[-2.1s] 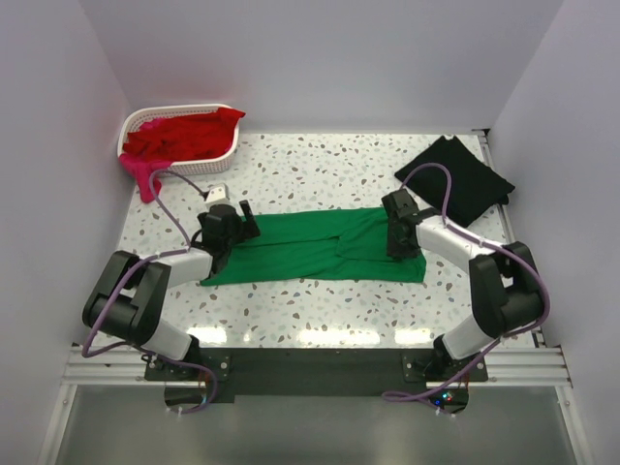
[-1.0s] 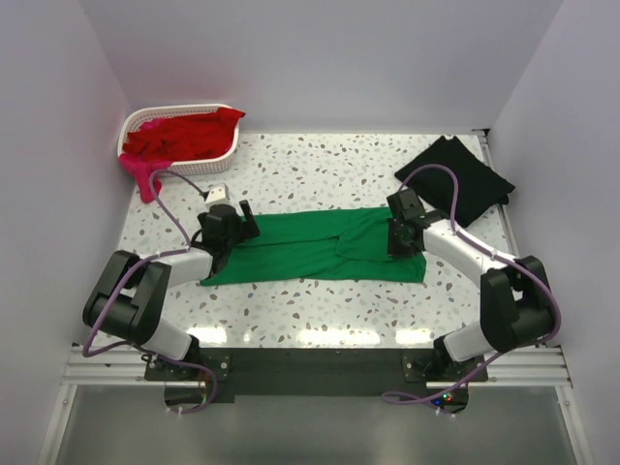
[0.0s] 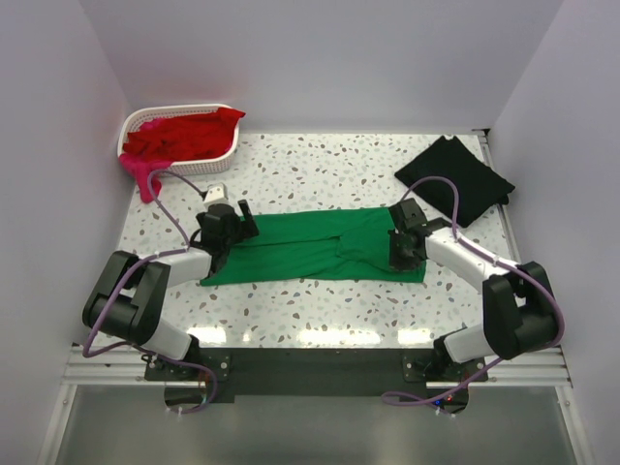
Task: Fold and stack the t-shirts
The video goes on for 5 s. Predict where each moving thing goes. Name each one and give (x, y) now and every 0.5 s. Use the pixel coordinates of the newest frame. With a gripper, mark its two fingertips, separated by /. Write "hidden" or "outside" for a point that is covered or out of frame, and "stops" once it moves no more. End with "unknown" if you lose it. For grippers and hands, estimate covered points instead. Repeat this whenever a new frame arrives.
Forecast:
green t-shirt: (318, 246) (318, 246) (315, 245) (313, 243) (305, 234) (305, 233) (305, 232) (312, 226) (321, 225) stops
robot's left gripper: (226, 228)/(253, 221) (226, 226)/(253, 218) (239, 227)/(264, 220) (226, 247)/(249, 234) (222, 260)/(246, 248) (225, 259)/(251, 252) (231, 256)/(258, 250) (257, 270)/(283, 265) (290, 286)/(317, 285) (300, 297)/(326, 304) (277, 274)/(304, 278)
robot's right gripper: (394, 269)/(395, 269) (382, 258)/(402, 259) (359, 233)/(378, 234) (344, 204)/(362, 205) (327, 183)/(344, 183) (333, 197)/(351, 197) (341, 215)/(360, 215) (333, 189)/(352, 188) (328, 184)/(346, 180) (328, 187)/(348, 182) (343, 227)/(363, 224)

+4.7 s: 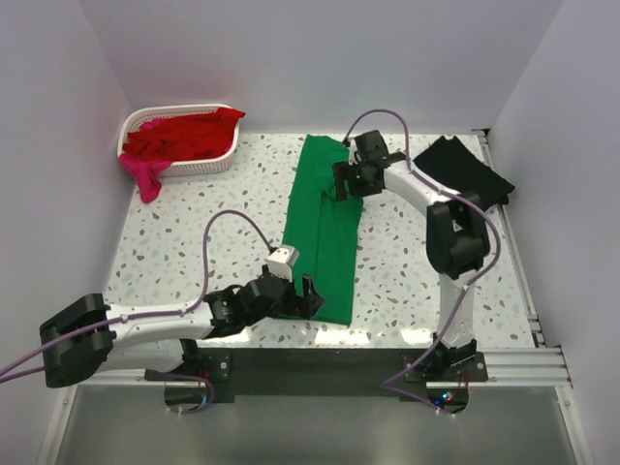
green t-shirt: (325, 225) (325, 225) (325, 225) (325, 225) (325, 225) (325, 225) (325, 225) (325, 225) (326, 222) (327, 215) (329, 206)
robot's left gripper: (296, 290)/(323, 299) (263, 267)/(291, 270) (264, 270)/(288, 274) (262, 284)/(286, 287) (262, 301)/(285, 305) (264, 304)/(282, 308) (268, 309)/(275, 310) (276, 313)/(276, 313) (285, 302)/(285, 302) (285, 287)/(285, 287) (284, 258)/(284, 258)
robot's right gripper: (338, 199)/(360, 195) (341, 272)/(357, 269) (343, 300)/(354, 297) (343, 314)/(354, 311) (344, 320)/(353, 318) (343, 322)/(347, 321) (345, 321)/(347, 321) (350, 321)/(350, 321) (354, 308)/(354, 308) (348, 286)/(348, 286) (361, 256)/(361, 256)

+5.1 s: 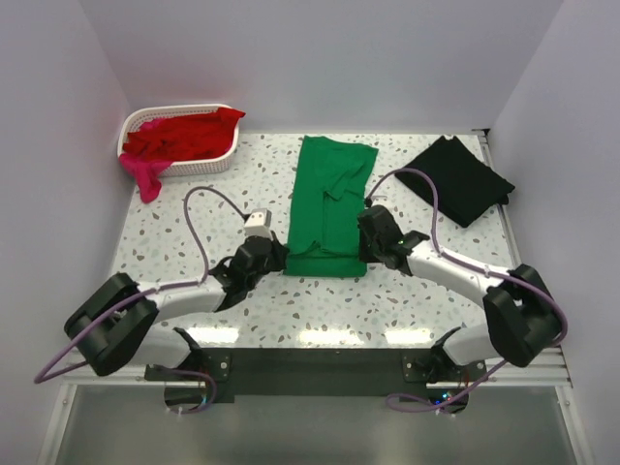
robot's left gripper: (287, 248)/(287, 248) (295, 208)/(295, 208) (299, 189)/(299, 189) (281, 199)/(305, 199) (307, 227)/(329, 231) (310, 234)/(330, 239) (307, 242)/(328, 247) (303, 243)/(326, 248) (279, 244)/(302, 246) (276, 249)/(296, 250) (275, 251)/(294, 252)
robot's right gripper: (363, 252)/(363, 252) (359, 217)/(359, 217) (363, 202)/(363, 202) (346, 193)/(362, 193) (326, 208)/(342, 207) (319, 203)/(334, 202) (319, 179)/(335, 178) (336, 186)/(354, 185) (354, 249)/(370, 248) (357, 248)/(368, 247) (360, 255)/(366, 254)

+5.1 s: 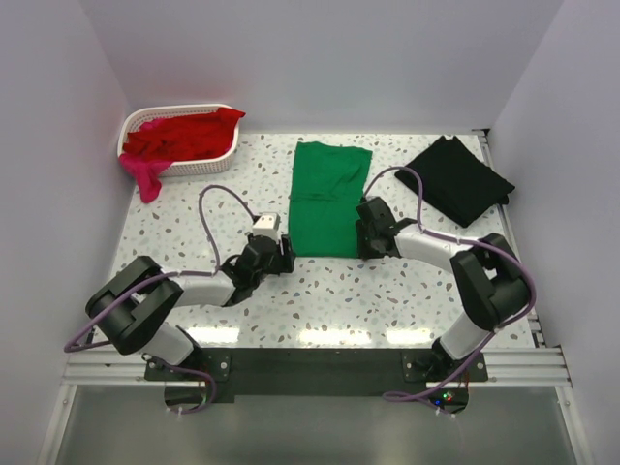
green t-shirt: (329, 200) (329, 200) (329, 200) (329, 212) (329, 210) (330, 202) (333, 198) (332, 195) (332, 188) stops
robot's left gripper: (275, 252)/(294, 254) (281, 249)/(294, 250) (290, 251)/(290, 251) (285, 257)/(285, 257) (285, 249)/(285, 249) (288, 221)/(288, 221) (295, 189)/(295, 189) (296, 172)/(296, 172) (297, 162)/(297, 162) (274, 154)/(297, 151) (279, 173)/(299, 172)
robot's right gripper: (360, 255)/(365, 254) (359, 253)/(362, 253) (360, 253)/(360, 253) (363, 266)/(363, 266) (367, 254)/(368, 254) (367, 215)/(368, 215) (375, 188)/(376, 188) (370, 168)/(371, 168) (369, 158)/(370, 158) (349, 152)/(377, 153) (357, 178)/(382, 182)

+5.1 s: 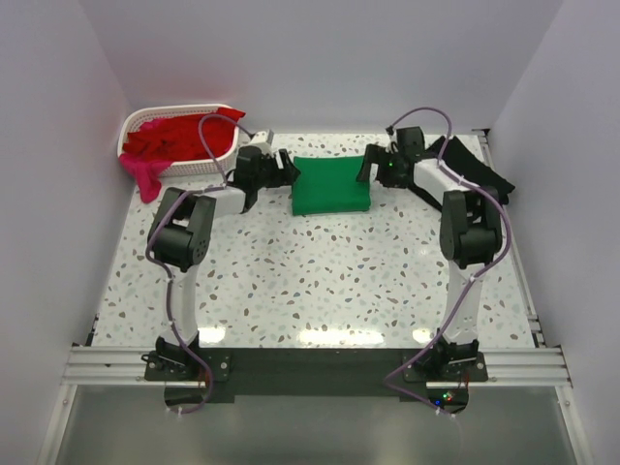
green t-shirt: (330, 185) (330, 185) (330, 185) (330, 185) (334, 187) (353, 181) (381, 159) (416, 145) (432, 140) (446, 142) (453, 151)
robot's left gripper: (280, 173)/(299, 172) (284, 180)/(296, 179) (286, 180)/(293, 179) (286, 180)/(293, 180) (279, 181)/(299, 180) (273, 181)/(295, 179) (264, 185)/(286, 183) stops
robot's right gripper: (357, 180)/(382, 184) (355, 181)/(375, 188) (353, 180)/(367, 185) (350, 185)/(356, 187) (353, 189)/(354, 189) (377, 179)/(378, 179) (398, 137)/(399, 137) (428, 122)/(428, 122) (446, 119)/(447, 119) (462, 113)/(463, 113) (470, 149)/(471, 149)

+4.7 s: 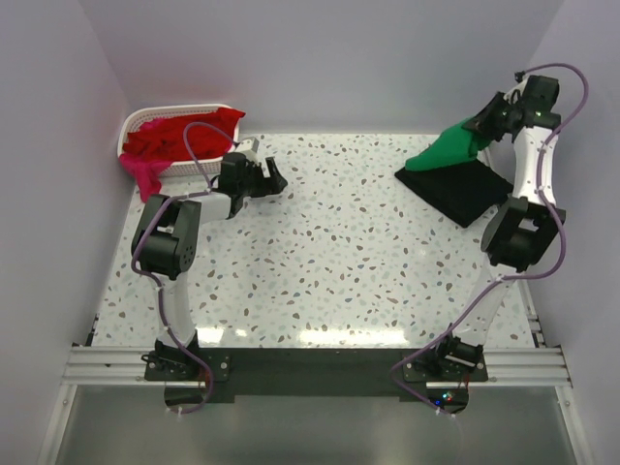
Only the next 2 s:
green t-shirt: (451, 146) (454, 154) (457, 161) (459, 168) (459, 168)
robot's left gripper: (264, 185)/(286, 182) (264, 185)/(286, 182) (262, 186)/(285, 184) (256, 178)/(282, 178) (233, 204)/(262, 202)
robot's right gripper: (466, 126)/(467, 127) (475, 157)/(476, 157) (480, 172)/(504, 186) (472, 184)/(503, 201) (393, 211)/(421, 215)

